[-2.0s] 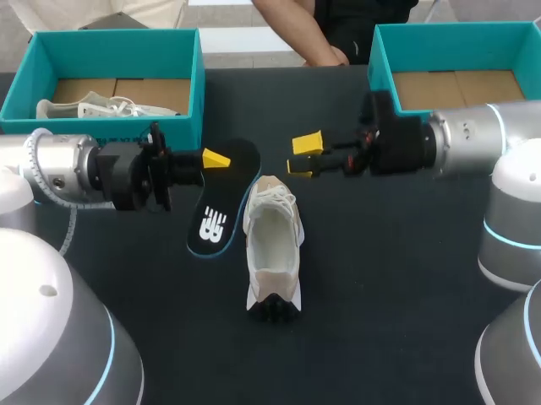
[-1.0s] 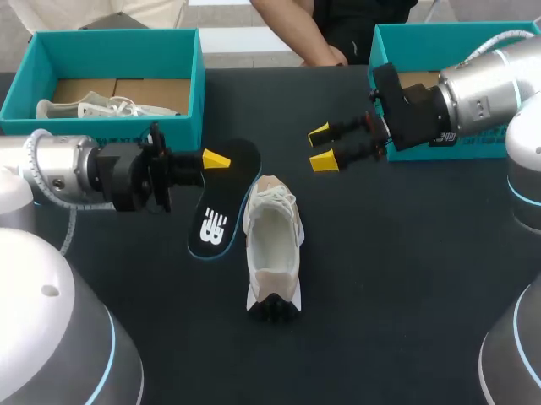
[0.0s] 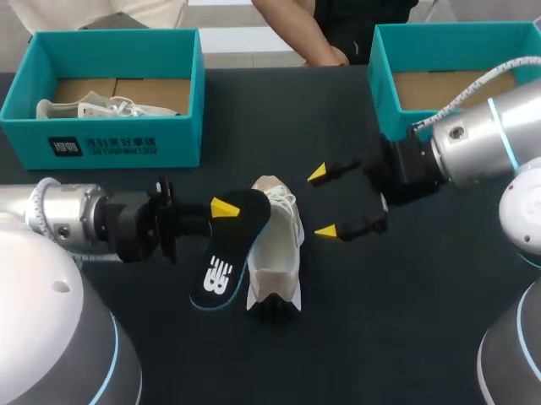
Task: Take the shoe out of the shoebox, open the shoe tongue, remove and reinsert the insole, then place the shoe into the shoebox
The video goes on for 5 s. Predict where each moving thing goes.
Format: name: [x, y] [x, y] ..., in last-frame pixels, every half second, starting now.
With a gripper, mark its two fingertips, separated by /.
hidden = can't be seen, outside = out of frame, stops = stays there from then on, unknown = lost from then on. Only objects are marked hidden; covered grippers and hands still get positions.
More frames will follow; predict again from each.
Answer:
black insole with white logo: [231, 247] [238, 277] [240, 277] [241, 277] [241, 277] [241, 277] [242, 280] [250, 289] [256, 289] [262, 285] [265, 279]
robot's left gripper: [238, 216]/[238, 220] [245, 249]/[245, 253] [247, 251]/[247, 254] [247, 251]/[247, 255] [247, 251]/[247, 254] [247, 251]/[247, 254] [247, 251]/[247, 255] [256, 268]/[256, 271] [262, 263]/[261, 267] [268, 262]/[268, 265] [274, 263]/[274, 267]
robot's right gripper: [317, 234]/[311, 188] [313, 280]/[308, 233] [305, 284]/[303, 236] [308, 288]/[308, 239] [299, 281]/[297, 232] [295, 279]/[295, 231] [295, 279]/[294, 230] [295, 279]/[294, 230] [313, 278]/[311, 230] [317, 267]/[313, 220] [317, 267]/[313, 221]

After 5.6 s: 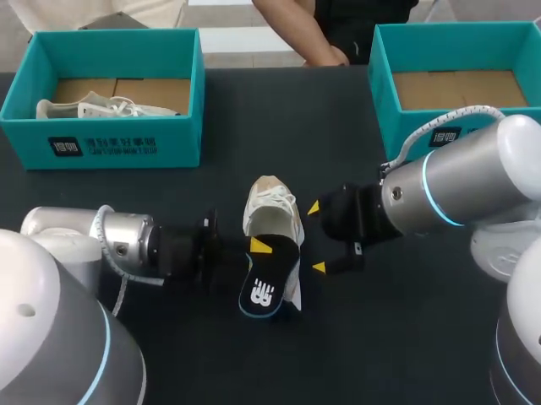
black insole with white logo: [269, 273] [270, 270] [274, 271] [273, 265] [273, 259] [272, 253] [272, 248] [271, 246] [270, 244] [270, 240] [270, 239]
robot's left gripper: [271, 256]/[271, 259] [270, 245]/[269, 259] [270, 242]/[269, 261] [273, 260]/[273, 264] [265, 255]/[265, 259] [271, 246]/[270, 266] [274, 259]/[274, 264] [269, 257]/[269, 260] [271, 246]/[269, 262] [272, 261]/[272, 264] [270, 255]/[270, 258]

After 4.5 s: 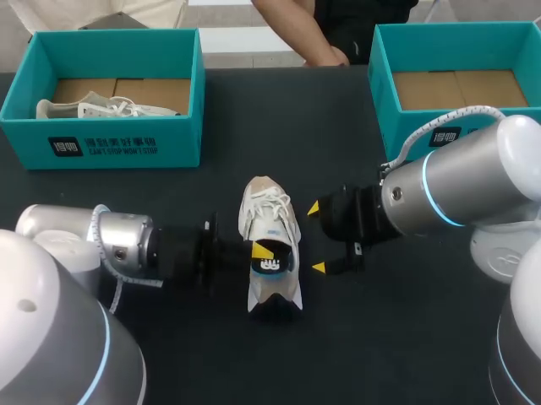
robot's left gripper: [272, 261]/[272, 264] [270, 255]/[270, 258] [271, 249]/[270, 264] [273, 263]/[272, 266] [272, 256]/[272, 261] [264, 259]/[263, 266] [266, 257]/[266, 260] [270, 253]/[270, 264] [268, 246]/[267, 261] [279, 244]/[279, 258] [268, 248]/[268, 263]

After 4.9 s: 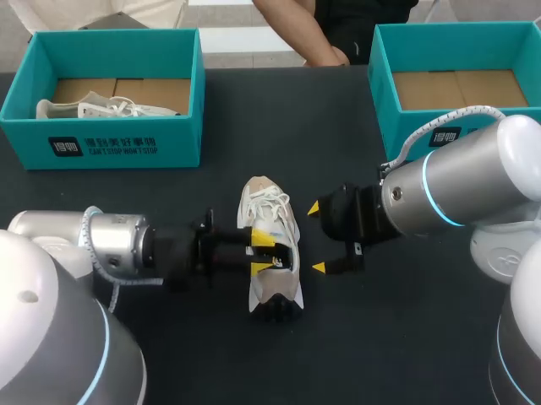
robot's left gripper: [276, 246]/[275, 262] [250, 218]/[244, 239] [265, 198]/[233, 237] [266, 198]/[232, 235] [254, 195]/[228, 210] [248, 201]/[247, 201] [253, 234]/[252, 234] [268, 254]/[268, 254] [273, 270]/[272, 271] [266, 272]/[266, 272] [270, 285]/[269, 285]
robot's right gripper: [317, 267]/[313, 221] [317, 267]/[313, 221] [333, 247]/[331, 202] [363, 210]/[356, 164] [380, 204]/[373, 156] stops

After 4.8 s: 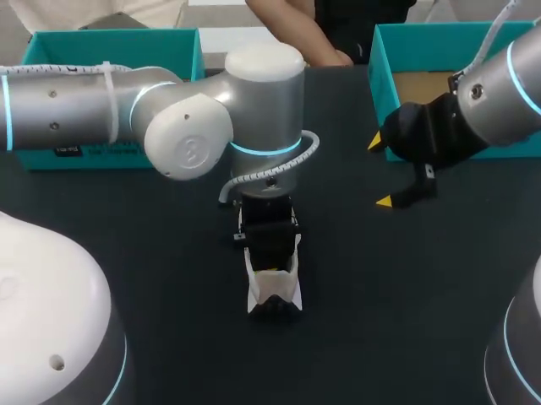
robot's left gripper: [264, 280]/[263, 280] [273, 285]/[272, 285] [270, 268]/[269, 268] [270, 269]/[270, 270] [266, 266]/[265, 266] [266, 262]/[265, 262] [258, 239]/[257, 240] [262, 238]/[246, 243] [277, 236]/[233, 248] [287, 233]/[241, 243] [290, 237]/[244, 245]

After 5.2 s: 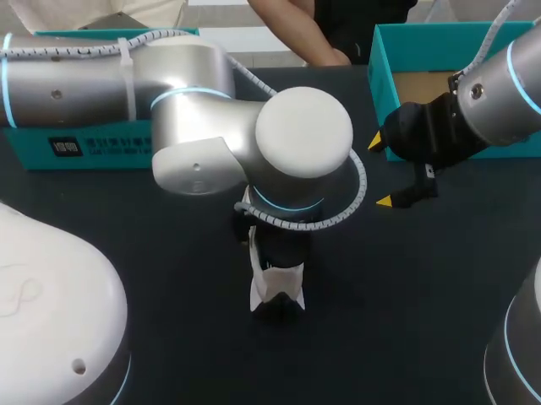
robot's left gripper: [293, 233]/[248, 242] [299, 232]/[252, 238] [289, 213]/[246, 218] [272, 215]/[265, 216] [275, 241]/[268, 241] [270, 237]/[262, 240] [268, 224]/[236, 245] [270, 241]/[244, 280] [270, 248]/[269, 296] [271, 266]/[272, 311] [277, 287]/[278, 316]

